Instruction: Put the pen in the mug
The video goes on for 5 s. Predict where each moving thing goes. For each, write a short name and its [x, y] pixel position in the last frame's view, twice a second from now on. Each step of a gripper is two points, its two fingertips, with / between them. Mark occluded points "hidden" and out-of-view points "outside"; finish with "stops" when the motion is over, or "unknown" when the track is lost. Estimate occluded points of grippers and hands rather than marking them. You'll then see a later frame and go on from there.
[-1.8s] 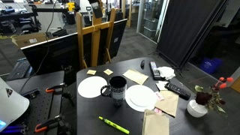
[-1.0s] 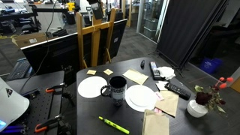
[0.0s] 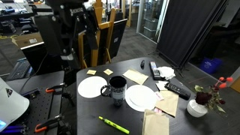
gripper: [79, 67]/[95, 49] [72, 89]/[92, 68] [68, 110]/[91, 87] [75, 128]/[96, 103] [88, 133]/[106, 110] [100, 127]/[115, 106] [101, 127]/[115, 108] [102, 129]/[115, 110] [103, 129]/[115, 111] [108, 133]/[120, 115] outside/[122, 121]

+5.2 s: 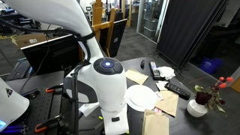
yellow highlighter pen: [114, 125] [114, 125] [114, 125] [114, 123] [117, 117] [119, 108] [119, 93] [115, 74] [110, 58] [104, 47] [99, 42]
gripper: outside/[122, 122] outside/[122, 127] outside/[120, 133] [119, 131]/[120, 129] [124, 124]/[126, 121] [128, 114]/[128, 111] [129, 98]/[129, 95] [126, 78]/[126, 76] [121, 60]/[121, 58] [114, 47]/[113, 46] [107, 43]/[107, 42]

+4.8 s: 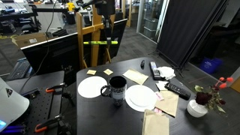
yellow highlighter pen: [101, 43] [98, 42] [99, 42] [105, 42] [113, 40] [118, 37] [120, 34] [116, 33] [112, 38] [110, 44] [109, 47]
gripper: [110, 44]/[110, 43] [106, 43]/[106, 42] [108, 43]/[108, 42] [113, 42]/[113, 42] [120, 38]/[121, 38] [126, 33]/[127, 33] [124, 31]/[126, 30] [118, 28]/[121, 28] [113, 34]/[116, 33] [110, 43]/[113, 43] [110, 44]/[113, 43]

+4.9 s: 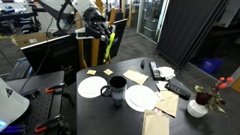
yellow highlighter pen: [109, 47] [109, 47] [109, 47] [110, 49] [113, 58] [113, 66] [115, 70] [119, 70] [120, 74] [120, 75] [121, 76]
gripper: [110, 44]/[113, 43] [108, 43]/[111, 43] [105, 41]/[108, 41] [110, 45]/[113, 44] [113, 55]/[116, 54] [113, 63]/[116, 62] [115, 67]/[118, 66] [119, 67]/[122, 66] [120, 71]/[123, 70] [119, 75]/[122, 75] [113, 77]/[123, 73]

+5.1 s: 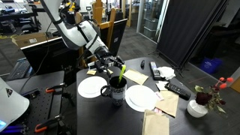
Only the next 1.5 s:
yellow highlighter pen: [121, 76] [120, 80] [119, 85] [119, 88]
gripper: [111, 77]/[124, 72] [109, 75]/[125, 70] [106, 68]/[122, 63] [101, 50]/[120, 45]

